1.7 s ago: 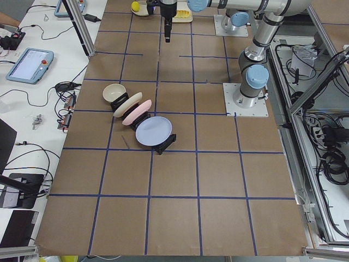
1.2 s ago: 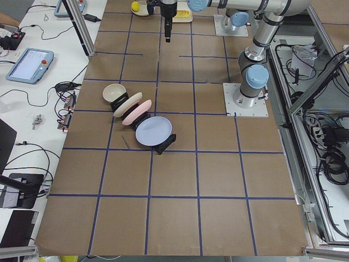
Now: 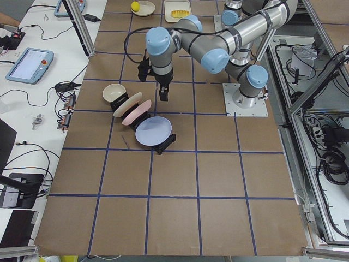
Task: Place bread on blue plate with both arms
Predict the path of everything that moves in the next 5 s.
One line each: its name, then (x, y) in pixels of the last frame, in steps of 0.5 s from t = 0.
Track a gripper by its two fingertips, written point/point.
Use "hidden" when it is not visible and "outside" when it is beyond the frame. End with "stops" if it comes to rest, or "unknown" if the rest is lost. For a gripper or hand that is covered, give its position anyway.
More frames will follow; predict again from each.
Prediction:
blue plate: (154, 131) (154, 131) (154, 131) (154, 131) (154, 130) (155, 128) (157, 122) (162, 103) (166, 84) (170, 69) (173, 53)
yellow bread: (181, 14) (181, 14) (181, 14) (181, 14) (181, 14) (181, 14) (180, 13) (179, 8) (178, 4) hidden hidden
left gripper: (164, 101)/(164, 98) (156, 116)/(156, 115) (149, 132)/(148, 133) (145, 140)/(144, 143) (145, 139)/(144, 141) (146, 137)/(145, 140) (147, 132)/(147, 134) (152, 113)/(153, 114) (157, 93)/(158, 95) (160, 77)/(161, 79) (164, 61)/(164, 63)
right gripper: outside outside outside (175, 15)/(175, 11) (177, 17)/(177, 13) (178, 17)/(178, 13) (179, 16)/(179, 13) (178, 11)/(178, 8) (177, 6)/(177, 3) outside outside

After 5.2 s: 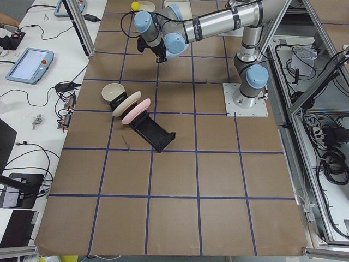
blue plate: (174, 47) (167, 49) (161, 50) (159, 52) (157, 54) stops
yellow bread: hidden hidden (163, 3) (161, 12) (160, 18) (159, 25) (159, 36) (160, 47) (160, 51) (160, 53) (159, 55)
left gripper: (165, 55)/(165, 57) (159, 56)/(160, 58) (154, 57)/(155, 59) (151, 58)/(151, 60) (148, 58)/(149, 61) (147, 58)/(148, 61) (149, 60)/(148, 62) (151, 61)/(149, 63) (157, 57)/(154, 56) (158, 53)/(154, 51) (160, 49)/(153, 47)
right gripper: outside outside (162, 6)/(162, 3) (160, 14)/(160, 11) (159, 21)/(159, 17) (158, 27)/(158, 24) (158, 39)/(158, 35) (159, 49)/(159, 46) (159, 53)/(159, 49) (159, 50)/(159, 46) (158, 46)/(158, 42)

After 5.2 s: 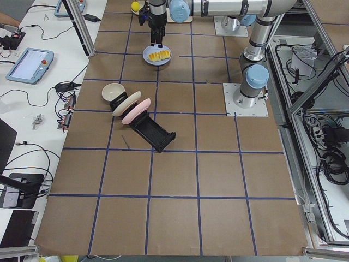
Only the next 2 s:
left gripper: (160, 47)/(153, 46) (159, 47)/(155, 46) (158, 47)/(157, 45) (162, 46)/(161, 44) (165, 45)/(164, 43)
right gripper: (158, 45)/(158, 40) (157, 38)/(157, 34) (157, 31)/(157, 27) outside outside

